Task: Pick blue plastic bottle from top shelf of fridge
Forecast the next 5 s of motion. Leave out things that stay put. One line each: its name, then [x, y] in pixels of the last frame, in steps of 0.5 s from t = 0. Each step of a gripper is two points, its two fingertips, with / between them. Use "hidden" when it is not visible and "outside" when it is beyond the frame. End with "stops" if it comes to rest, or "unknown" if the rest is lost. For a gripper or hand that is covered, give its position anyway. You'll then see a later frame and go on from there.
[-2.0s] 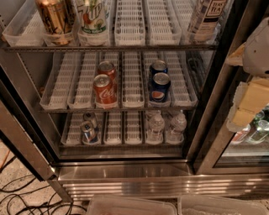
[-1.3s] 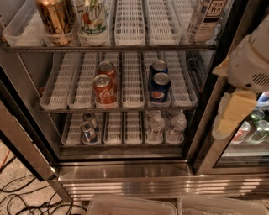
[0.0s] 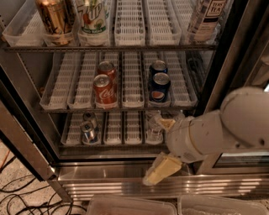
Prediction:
robot gripper: [147, 182]/[156, 119] [133, 182]/[151, 124] [130, 177]/[150, 119] [126, 168]/[156, 117] [130, 159]/[173, 122] [108, 147]/[159, 110] [87, 134]/[145, 98] [73, 134]/[138, 105] [85, 139]/[150, 119] [108, 148]/[170, 137] [124, 153]/[186, 146]

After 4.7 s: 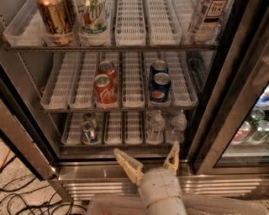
robot gripper: [116, 151]/[177, 143] [128, 155]/[191, 147] [140, 158]/[206, 152] [137, 158]/[204, 149] [131, 155]/[201, 140] [124, 143]/[199, 123] [123, 119]/[203, 100] [124, 96]/[210, 79] [124, 83]/[214, 68] [132, 73]/[218, 61] [140, 63]/[223, 54]

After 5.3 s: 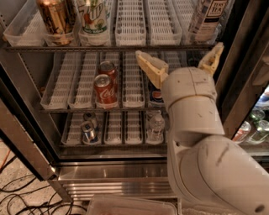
robot gripper: [138, 53]/[221, 44] [145, 39]/[229, 30] [152, 31]/[226, 24] [166, 27]/[215, 22] [170, 22]/[220, 18] [174, 21]/[223, 19] [178, 19]/[227, 19] [180, 15]/[228, 14] [181, 12]/[229, 10] [183, 8]/[229, 6] [185, 4]/[230, 3]

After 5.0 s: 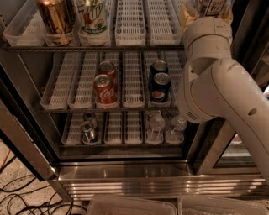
tea bottle with white cap: [208, 12] [207, 12] [207, 12] [207, 12] [207, 11] [208, 8] [208, 4] [216, 1] [220, 5] [220, 14] [212, 29]
robot gripper: [185, 4]/[230, 3] [189, 3]/[226, 3] [190, 3]/[224, 3] [190, 3]/[225, 3] [190, 3]/[225, 3] [189, 1]/[226, 1] [189, 0]/[227, 0] [194, 0]/[236, 0] [196, 3]/[243, 4] [193, 15]/[244, 15] [185, 41]/[235, 32]

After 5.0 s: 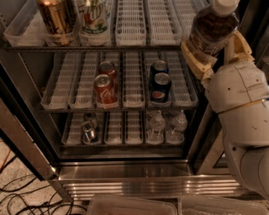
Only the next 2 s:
tea bottle with white cap: [212, 29] [202, 31] [194, 32] [167, 60] [150, 86]
robot gripper: [185, 41]/[235, 32] [176, 43]/[227, 32] [169, 46]/[218, 33] [144, 76]/[187, 55] [127, 107]/[168, 79]

